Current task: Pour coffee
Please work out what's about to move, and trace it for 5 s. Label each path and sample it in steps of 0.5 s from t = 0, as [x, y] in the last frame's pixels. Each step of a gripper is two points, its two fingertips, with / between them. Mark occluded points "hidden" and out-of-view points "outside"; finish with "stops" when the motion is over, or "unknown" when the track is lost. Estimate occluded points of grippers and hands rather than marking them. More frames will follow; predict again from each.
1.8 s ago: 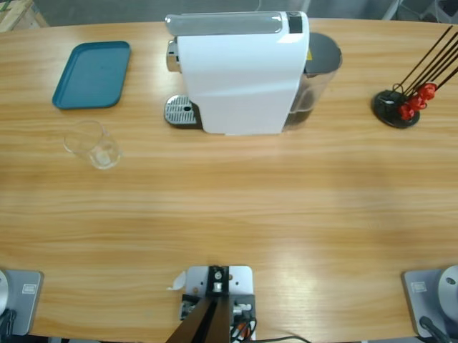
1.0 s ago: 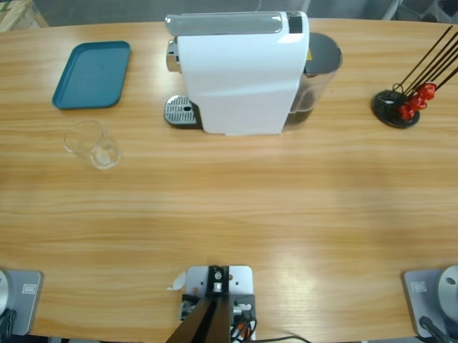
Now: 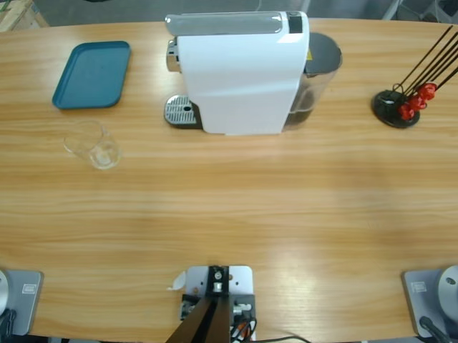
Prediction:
silver coffee machine lid: [223, 24] [223, 24] [223, 24] [223, 24] [223, 24] [223, 24] [223, 24] [223, 24] [224, 24] [224, 18] [263, 10]
robot's left gripper: outside [128, 18]/outside [144, 4]/outside [144, 18]/outside [131, 4]/outside [134, 10]/outside [141, 18]/[150, 3] [146, 16]/[149, 11] [148, 8]/[149, 7] outside outside

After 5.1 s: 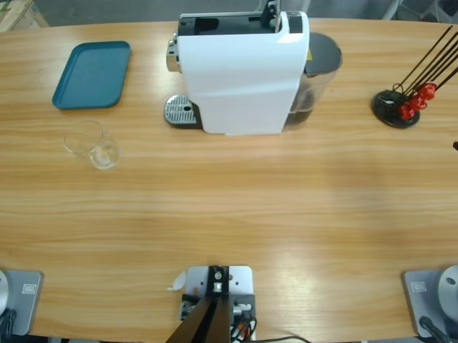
red coffee capsule: [427, 91] [427, 91] [427, 91] [427, 91] [427, 91] [427, 90] [425, 89] [425, 89] [425, 89] [434, 77] [445, 59]
robot's left gripper: outside outside/[26, 1] outside/[27, 112] outside/[36, 108] [4, 70]/[44, 104] [4, 70]/[44, 104] [4, 70]/[44, 105] [4, 71]/[45, 104] [5, 71]/[45, 104] [8, 79]/[47, 112] [11, 84]/[49, 117]
robot's right gripper: outside outside [422, 104]/outside [424, 100]/[457, 103] [425, 99]/[452, 101] [425, 102]/[444, 103] [429, 103]/[442, 104] [432, 99]/[439, 100] [437, 100]/[437, 100] [447, 91]/[447, 91] outside

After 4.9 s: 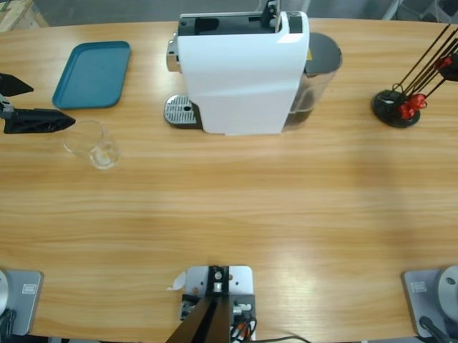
red coffee capsule: [444, 64] [449, 37] [454, 10] [308, 10] [169, 2] [173, 11] [185, 1] [174, 9] [163, 17] [136, 26] [169, 21]
robot's left gripper: [11, 83]/[49, 116] [12, 89]/[50, 121] [13, 87]/[50, 119] outside outside outside outside outside outside outside outside
robot's right gripper: outside outside outside [366, 60]/[366, 60] outside [203, 9]/[203, 9] outside [221, 0]/[221, 0] [202, 17]/[202, 17] [169, 22]/[169, 22] [202, 21]/[202, 21]

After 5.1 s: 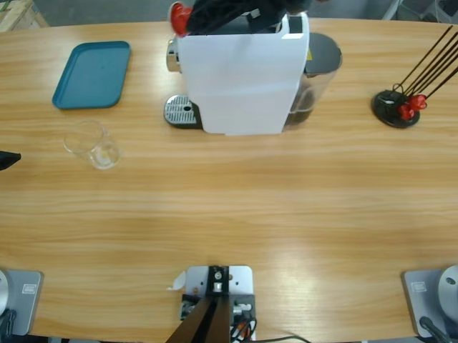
red coffee capsule: [182, 19] [190, 17] [190, 7] [194, 14] [197, 20] [201, 21] [201, 21] hidden hidden hidden hidden
robot's right gripper: [213, 14]/[213, 14] [215, 14]/[215, 14] [215, 4]/[215, 4] [218, 14]/[218, 14] [210, 29]/[228, 11] [203, 42]/[232, 12] [207, 42]/[238, 8] [218, 35]/outside [216, 15]/outside [185, 35]/outside [287, 39]/[287, 39]

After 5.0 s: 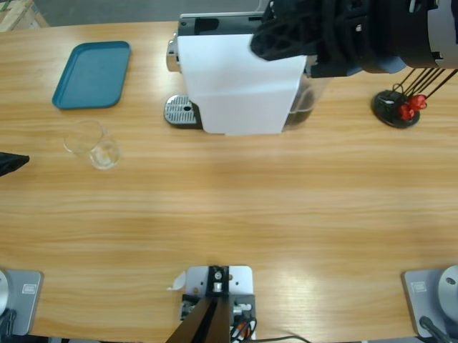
silver coffee machine lid: hidden [276, 9] [276, 9] [276, 9] [270, 9] [259, 6] [232, 11] [223, 20] [223, 23] stops
robot's left gripper: outside outside outside/[1, 158] outside/[3, 159] outside/[4, 161] outside/[6, 164] stops
robot's right gripper: [287, 39]/[287, 39] outside outside outside outside outside outside [194, 16]/[194, 16] [191, 20]/[191, 20] [205, 16]/[205, 16] [202, 26]/[202, 26]

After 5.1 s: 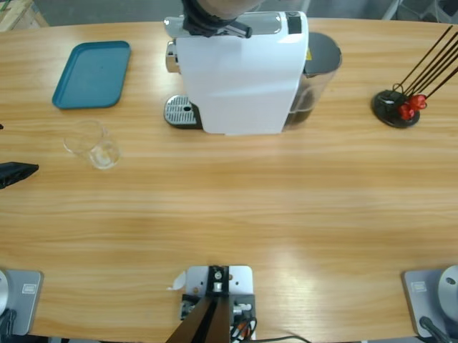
clear glass mug: [94, 145] [94, 145] [94, 145] [94, 145] [95, 146] [96, 147] [98, 148] [99, 147] [129, 120] [132, 124] [130, 132]
robot's left gripper: outside/[4, 166] outside/[0, 160] outside [5, 119]/[37, 159] [31, 128]/[57, 163] [46, 120]/[73, 153] [68, 136]/[75, 146] [76, 140]/[76, 141] [55, 47]/[82, 85] [55, 97]/[80, 114] [54, 128]/[69, 120]
robot's right gripper: [197, 32]/[197, 32] [187, 42]/[251, 42] [302, 47]/[375, 42] [337, 169]/[387, 135] [321, 182]/[367, 149] [315, 179]/[359, 150] [310, 171]/[354, 146] [311, 174]/[353, 149] [310, 178]/[352, 153] [304, 179]/[345, 154] [304, 179]/[344, 154]

